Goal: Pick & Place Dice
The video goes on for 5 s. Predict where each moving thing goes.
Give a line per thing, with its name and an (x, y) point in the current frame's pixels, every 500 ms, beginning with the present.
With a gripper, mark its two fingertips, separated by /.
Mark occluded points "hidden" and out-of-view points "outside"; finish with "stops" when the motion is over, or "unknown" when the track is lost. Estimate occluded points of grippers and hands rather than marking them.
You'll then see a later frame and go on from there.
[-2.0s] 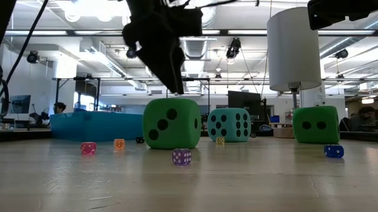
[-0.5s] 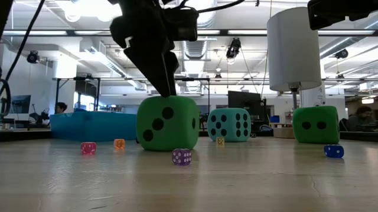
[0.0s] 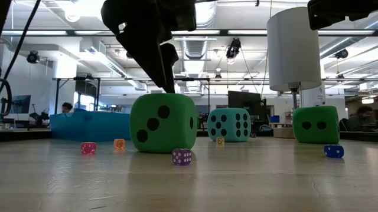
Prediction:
robot's left gripper: (173, 94)/(163, 86) (171, 99)/(162, 94) (172, 97)/(166, 90) (170, 97)/(166, 90) (170, 100)/(165, 93) (168, 106)/(162, 100) (167, 107)/(162, 101) (166, 108)/(162, 103) (167, 108)/(164, 102) (168, 107)/(166, 102) (170, 106)/(168, 100)

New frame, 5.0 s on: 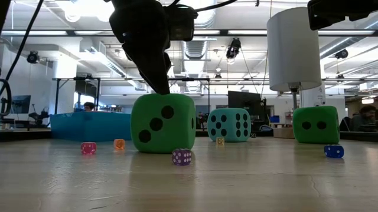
robot's left gripper: (170, 106)/(168, 100) (173, 102)/(167, 95) (174, 96)/(164, 90) (173, 95)/(158, 89) (171, 99)/(156, 94) (173, 101)/(158, 98) (173, 105)/(159, 104) stops

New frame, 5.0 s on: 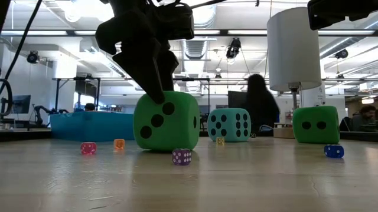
robot's left gripper: (173, 105)/(161, 104) (174, 105)/(162, 104) (174, 105)/(163, 104) (176, 104)/(166, 103) (177, 100)/(167, 98) (178, 91)/(170, 85) (175, 99)/(164, 93) (177, 100)/(166, 93) (179, 92)/(168, 82) (186, 78)/(175, 67) (180, 91)/(166, 86)

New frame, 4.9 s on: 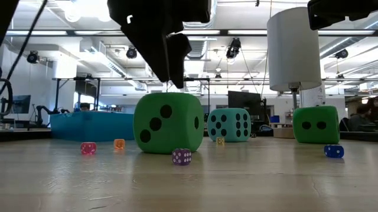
robot's left gripper: (181, 88)/(166, 82) (180, 97)/(167, 93) (178, 99)/(164, 96) (177, 105)/(163, 102) (180, 99)/(167, 93) (182, 101)/(167, 95) (181, 107)/(167, 102) (180, 107)/(168, 102) stops

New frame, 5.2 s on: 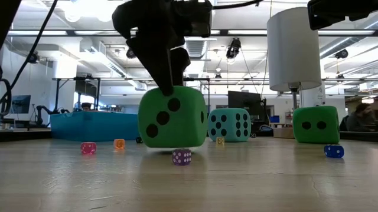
large green foam die: (172, 117) (174, 114) (172, 105) (171, 105) (172, 106) (173, 106) (174, 106) stops
robot's left gripper: (181, 100)/(170, 94) (181, 97)/(172, 89) (178, 91)/(170, 82) (177, 91)/(171, 82) (177, 91)/(171, 82) (178, 91)/(173, 83) (179, 91)/(175, 83) stops

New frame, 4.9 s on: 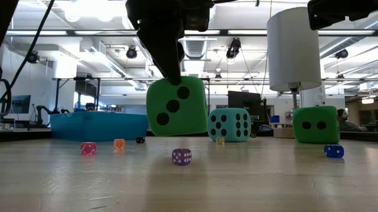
large green foam die: (177, 106) (173, 100) (169, 95) (165, 89) (141, 65) (122, 68) (94, 92) (93, 123) stops
robot's left gripper: (180, 91)/(178, 83) (180, 91)/(178, 83) (176, 91)/(174, 83) (167, 76)/(165, 65) (143, 55)/(143, 44) (120, 58)/(126, 55) (91, 78)/(102, 82) (88, 80)/(98, 83) (121, 86)/(128, 85) (111, 105)/(117, 105) (109, 108)/(114, 109)

